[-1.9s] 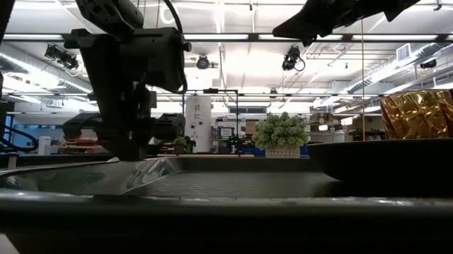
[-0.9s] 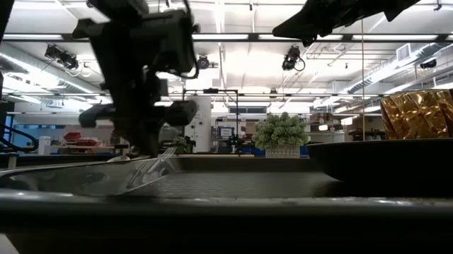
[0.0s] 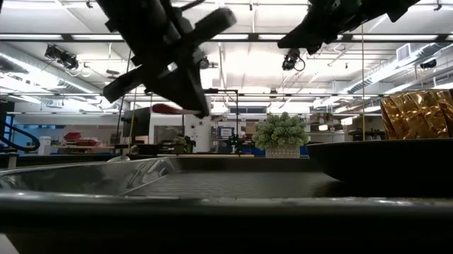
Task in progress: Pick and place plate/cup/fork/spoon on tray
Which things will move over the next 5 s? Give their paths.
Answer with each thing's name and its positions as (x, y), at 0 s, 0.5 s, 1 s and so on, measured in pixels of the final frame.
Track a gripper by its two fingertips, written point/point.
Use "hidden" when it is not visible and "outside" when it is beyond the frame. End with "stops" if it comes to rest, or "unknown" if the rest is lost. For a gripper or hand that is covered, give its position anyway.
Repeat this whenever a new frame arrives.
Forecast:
fork with orange-brown handle: (183, 111) (218, 102) (245, 56) (272, 69) (268, 94) (259, 100) (242, 166) (252, 167) (261, 169) (268, 175) (275, 181)
robot's left gripper: (206, 116)/(208, 115) (241, 106)/(243, 105) (266, 68)/(267, 66) (286, 81)/(288, 79) (285, 81)/(286, 79) (269, 120)/(271, 119) (256, 165)/(259, 164) (263, 170)/(266, 169) (272, 168)/(276, 166) (269, 187)/(286, 180) (266, 180)/(287, 172)
robot's right gripper: (279, 44)/(279, 44) (311, 30)/(311, 30) (332, 22)/(332, 22) (333, 22)/(333, 23) (333, 21)/(333, 22) (333, 21)/(333, 22) (333, 21)/(332, 21) stops

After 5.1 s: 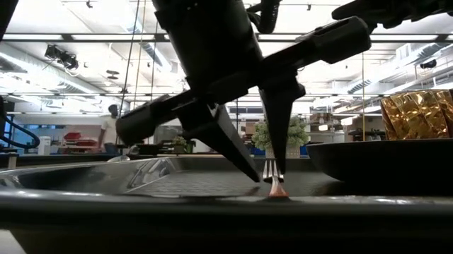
robot's left gripper: (260, 178)/(280, 170) (263, 158)/(283, 153) (209, 144)/(217, 144) (154, 106)/(155, 108) (131, 89)/(132, 91) (89, 125)/(93, 126) (85, 150)/(95, 154) (99, 136)/(111, 136) (103, 144)/(124, 140) (99, 163)/(117, 162) (97, 172)/(115, 172)
robot's right gripper: (333, 17)/(332, 18) (333, 16)/(333, 16) (333, 16)/(333, 16) (328, 22)/(328, 22) (337, 5)/(336, 5) stops

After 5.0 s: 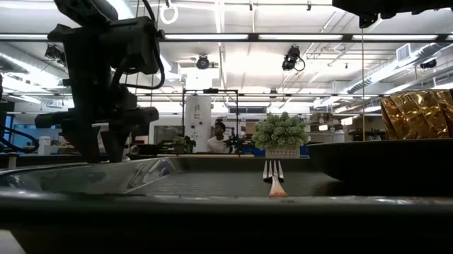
spoon with light wooden handle: (93, 164) (93, 164) (93, 162) (106, 150) (146, 114) (185, 107) (191, 123) (191, 150) (207, 171) (215, 179) (214, 179)
robot's left gripper: (97, 172)/(115, 172) (98, 173)/(111, 173) (103, 169)/(109, 169) (113, 154)/(119, 154) (156, 118)/(162, 115) (200, 121)/(207, 116) (212, 137)/(222, 133) (205, 169)/(216, 165) (208, 185)/(223, 179) (202, 183)/(228, 173) (200, 126)/(220, 119)

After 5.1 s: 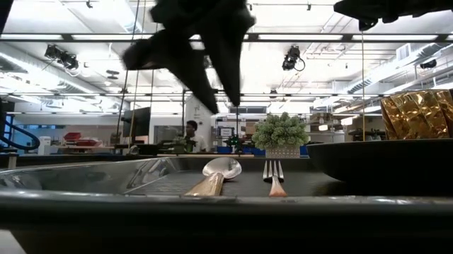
robot's left gripper: (218, 114)/(236, 106) (263, 106)/(274, 101) (274, 136)/(283, 132) (280, 157)/(289, 154) (279, 160)/(288, 158) (269, 164)/(278, 163) (276, 139)/(284, 137) (247, 98)/(248, 96) (231, 80)/(229, 85) (201, 81)/(198, 84) (189, 61)/(186, 62)
robot's right gripper: (335, 9)/(335, 9) (335, 10)/(335, 10) (335, 9)/(335, 9) (335, 9)/(335, 9) (335, 9)/(335, 9) (335, 9)/(335, 9) (335, 9)/(335, 9) (346, 5)/(346, 5) (361, 4)/(361, 4) (357, 20)/(357, 20) (359, 35)/(359, 35)

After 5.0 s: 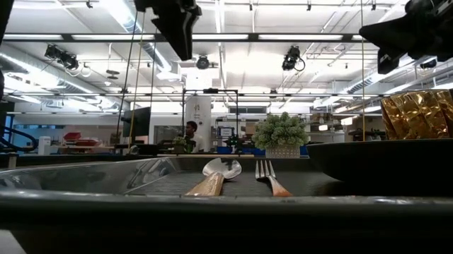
robot's left gripper: (189, 61)/(186, 62) (176, 50)/(173, 49) outside outside outside outside outside outside (70, 26)/(50, 15) (67, 13)/(46, 1) (65, 12)/outside

